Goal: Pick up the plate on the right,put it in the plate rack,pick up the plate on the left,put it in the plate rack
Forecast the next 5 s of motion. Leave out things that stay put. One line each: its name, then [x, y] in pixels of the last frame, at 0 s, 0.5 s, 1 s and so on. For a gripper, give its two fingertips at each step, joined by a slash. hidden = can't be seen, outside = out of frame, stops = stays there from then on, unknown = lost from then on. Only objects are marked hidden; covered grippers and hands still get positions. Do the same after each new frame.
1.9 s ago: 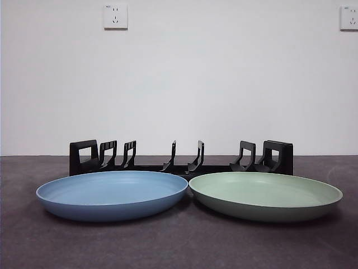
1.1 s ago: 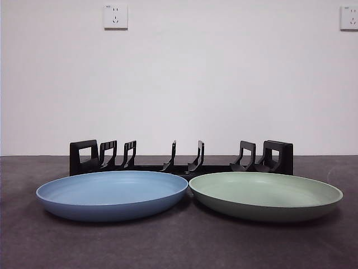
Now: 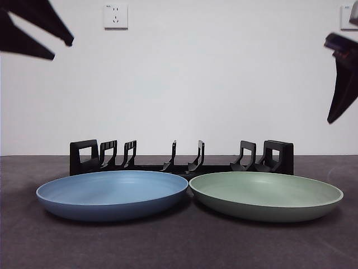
green plate: [265, 196] [265, 196] [269, 195] [277, 184] [272, 143] [251, 136] [234, 113] [230, 109] [220, 112] [200, 90] [166, 56]
left gripper: [71, 45]/[54, 58] [109, 5]/[93, 15] [122, 1]/[105, 12] [139, 9]/[128, 18] [170, 29]/[161, 39] [216, 90]/[205, 99] [215, 99]/[208, 122] [221, 104]/[212, 120] [219, 103]/[211, 117] [220, 75]/[213, 85] [186, 22]/[182, 29]
right gripper: [329, 123]/[357, 136] [320, 180]/[355, 193] [327, 202]/[339, 205] [340, 182]/[350, 186] [336, 134]/[345, 136] [316, 126]/[330, 130] [303, 110]/[317, 119] [300, 103]/[316, 114] [283, 89]/[300, 97] [289, 18]/[303, 27] outside

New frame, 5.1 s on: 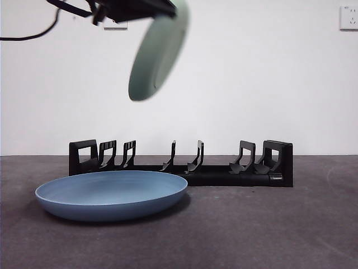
green plate: [159, 48] [123, 61] [122, 82] [120, 101] [119, 113] [119, 127] stops
left gripper: [176, 10]/[173, 16] [126, 19]/[124, 22] [127, 40]/[124, 42] [127, 58]/[124, 60] [128, 70]/[125, 73] [130, 85]/[125, 89] [130, 82]/[116, 94] [143, 55]/[125, 75] outside outside outside
right gripper: outside outside outside outside outside outside outside [320, 3]/[336, 19] [253, 46]/[285, 82] [190, 142]/[217, 166] [178, 192]/[195, 203]

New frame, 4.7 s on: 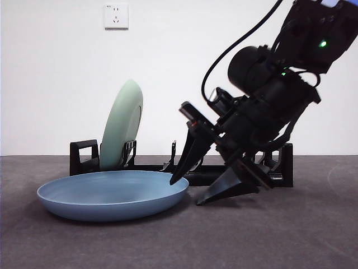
blue plate: [112, 195] [113, 188] [153, 126] [176, 85] [179, 87] [213, 51] [201, 33] [202, 53] [195, 74] [192, 89] [191, 116]
left gripper: outside outside [178, 81]/[161, 106] [174, 83]/[163, 108] [173, 89]/[165, 108] [230, 32]/[221, 44] [215, 2]/[211, 4] [212, 10]/[209, 12] [206, 29]/[203, 32] [204, 46]/[202, 48] [206, 74]/[203, 76]
right gripper: [171, 184]/[197, 204] [185, 199]/[194, 201] [224, 139]/[232, 142] [250, 94]/[260, 98] [254, 62]/[268, 72] outside outside outside outside outside outside

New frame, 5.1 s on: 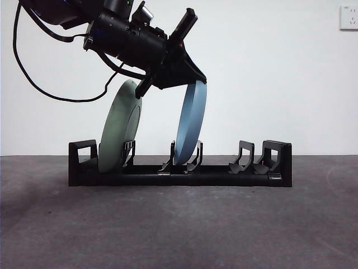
blue plate: [191, 122] [190, 131] [196, 131] stops
left gripper: [206, 81]/[204, 83] [207, 89]/[200, 92] [218, 75]/[198, 92] outside outside outside outside outside outside outside outside

